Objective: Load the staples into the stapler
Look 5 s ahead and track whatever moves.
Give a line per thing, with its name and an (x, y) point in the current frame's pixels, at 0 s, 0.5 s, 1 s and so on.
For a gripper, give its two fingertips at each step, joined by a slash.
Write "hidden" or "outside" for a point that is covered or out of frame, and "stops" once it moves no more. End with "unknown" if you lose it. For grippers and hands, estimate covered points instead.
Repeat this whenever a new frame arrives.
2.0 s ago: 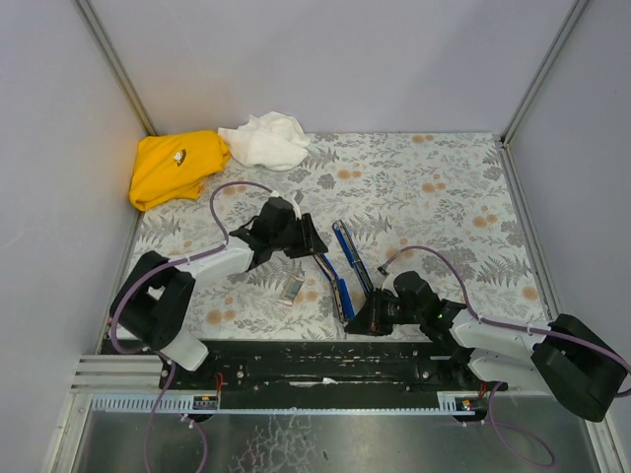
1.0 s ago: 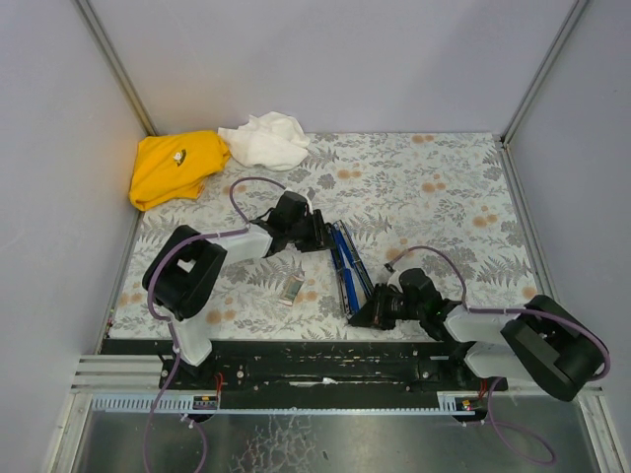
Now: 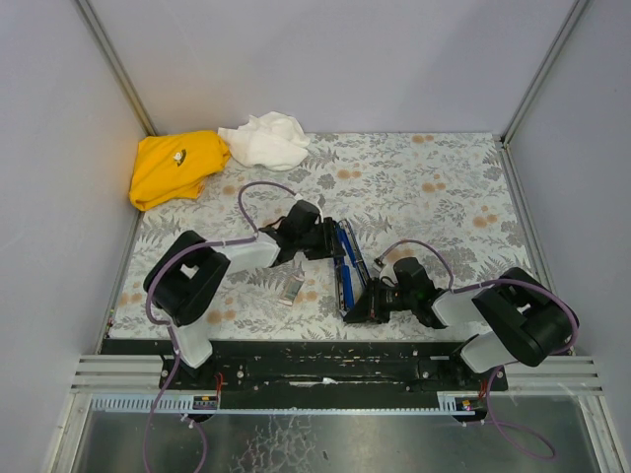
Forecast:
robot's left gripper: (333, 254)/(344, 252) (326, 272)/(342, 268) (340, 270)/(346, 268) (336, 266)/(341, 264) (342, 266)/(349, 264) (329, 259)/(359, 253) (295, 272)/(312, 273) (290, 283)/(295, 283) (293, 282)/(298, 282) stops
robot's right gripper: (345, 319)/(346, 320) (345, 319)/(346, 320) (346, 319)/(347, 319) (352, 299)/(373, 301) (374, 299)/(403, 301) (385, 293)/(416, 295) (384, 290)/(414, 291) (381, 297)/(409, 300) stops

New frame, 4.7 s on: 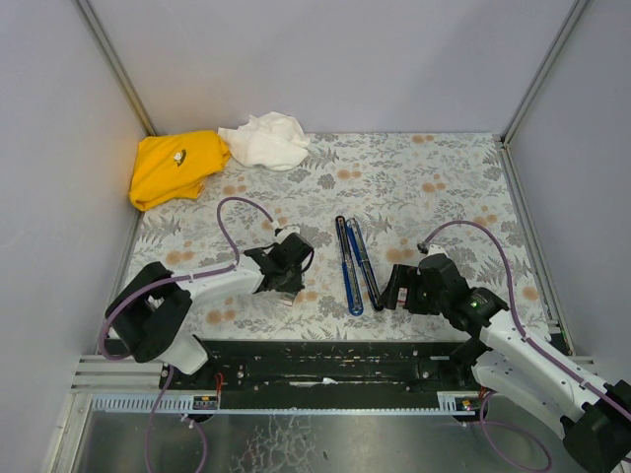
robot's left gripper: (294, 285)/(297, 285) (295, 285)/(299, 285) (297, 284)/(299, 284) (297, 283)/(301, 283) (295, 287)/(300, 287) (296, 287)/(301, 287) (297, 286)/(300, 286) (296, 284)/(302, 283) (291, 286)/(300, 286) (266, 282)/(291, 278) (259, 286)/(278, 284)
robot's right gripper: (380, 299)/(409, 302) (380, 299)/(409, 303) (380, 299)/(409, 302) (380, 299)/(409, 302) (380, 299)/(409, 303) (380, 300)/(409, 303) (381, 300)/(409, 303) (379, 300)/(407, 304) (378, 301)/(405, 305) (363, 292)/(387, 292) (339, 298)/(358, 299)

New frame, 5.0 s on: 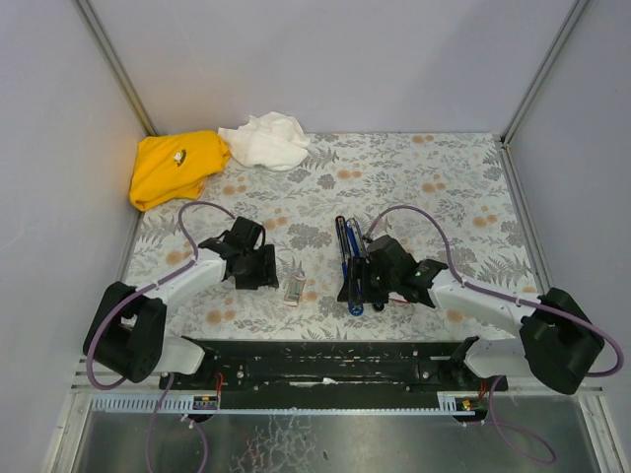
robot's left gripper: (260, 287)/(277, 284) (269, 287)/(282, 286) (280, 287)/(289, 287) (285, 289)/(290, 289) (295, 293)/(298, 294) (283, 270)/(297, 270) (233, 234)/(263, 227) (227, 234)/(258, 225) stops
robot's right gripper: (338, 298)/(357, 299) (333, 299)/(348, 300) (330, 294)/(344, 295) (331, 291)/(344, 292) (332, 291)/(346, 292) (319, 282)/(334, 278) (300, 287)/(311, 279) (297, 285)/(302, 279) (299, 286)/(301, 282) (300, 276)/(300, 276) (310, 268)/(310, 268)

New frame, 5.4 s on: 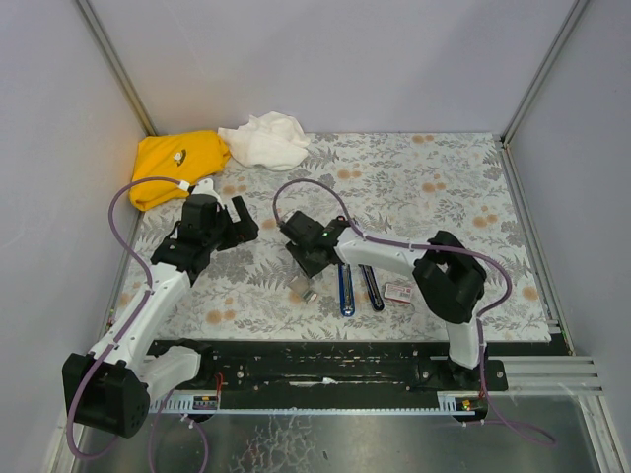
robot's left gripper: (225, 235)/(256, 225) (230, 237)/(260, 228) (232, 238)/(262, 229) (233, 239)/(262, 230) (233, 239)/(263, 230) (235, 239)/(264, 230) (268, 253)/(285, 246) (296, 254)/(298, 256) (308, 258)/(308, 259) stops
robot's right gripper: (310, 270)/(318, 264) (313, 265)/(321, 261) (306, 276)/(315, 271) (303, 275)/(310, 271) (304, 276)/(309, 273) (304, 275)/(307, 274) (310, 244)/(313, 244) (295, 241)/(297, 240) (294, 242)/(295, 241) (295, 244)/(295, 243) (298, 245)/(304, 241)

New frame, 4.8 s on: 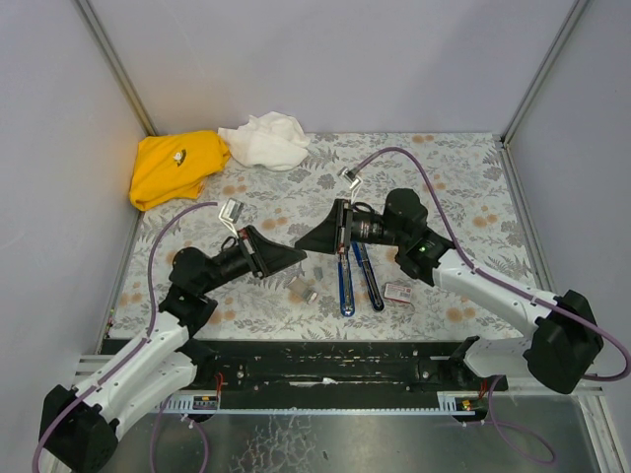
silver staple strip: (301, 254) hidden hidden hidden hidden hidden (330, 317) hidden hidden hidden hidden
robot's left gripper: (307, 252)/(307, 252) (317, 288)/(319, 288) (319, 316)/(323, 316) (323, 323)/(327, 323) (325, 323)/(334, 324) (317, 314)/(336, 316) (238, 212)/(270, 204) (223, 217)/(256, 209) stops
robot's right gripper: (295, 244)/(297, 243) (313, 247)/(330, 238) (337, 272)/(362, 263) (352, 270)/(381, 266) (356, 273)/(386, 271) (359, 281)/(387, 279) (323, 306)/(344, 301) (328, 314)/(341, 311) (327, 315)/(335, 314) (327, 309)/(331, 308) (344, 290)/(348, 290)

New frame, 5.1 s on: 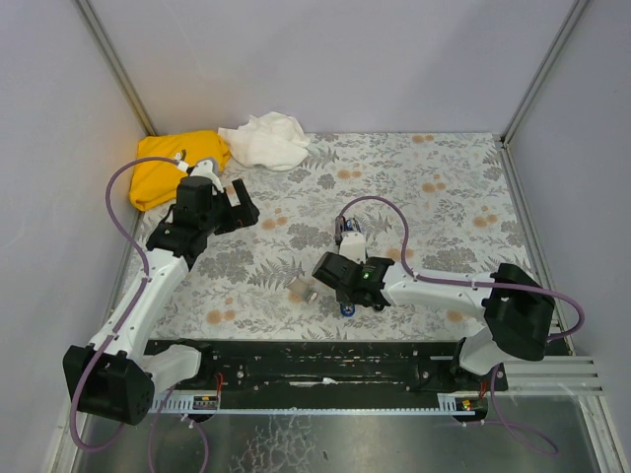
robot's left gripper: (224, 218)/(257, 210) (225, 218)/(258, 210) (226, 218)/(259, 210) (227, 219)/(259, 210) (227, 219)/(259, 210) (240, 229)/(270, 223) (289, 268)/(311, 270) (239, 215)/(267, 207) (233, 212)/(262, 204) stops
robot's right gripper: (345, 290)/(349, 290) (344, 288)/(348, 288) (346, 289)/(349, 288) (347, 291)/(351, 291) (343, 293)/(357, 291) (336, 270)/(350, 268) (349, 262)/(360, 261) (311, 261)/(320, 258) (313, 270)/(320, 267) (315, 269)/(320, 267) (319, 254)/(323, 253)

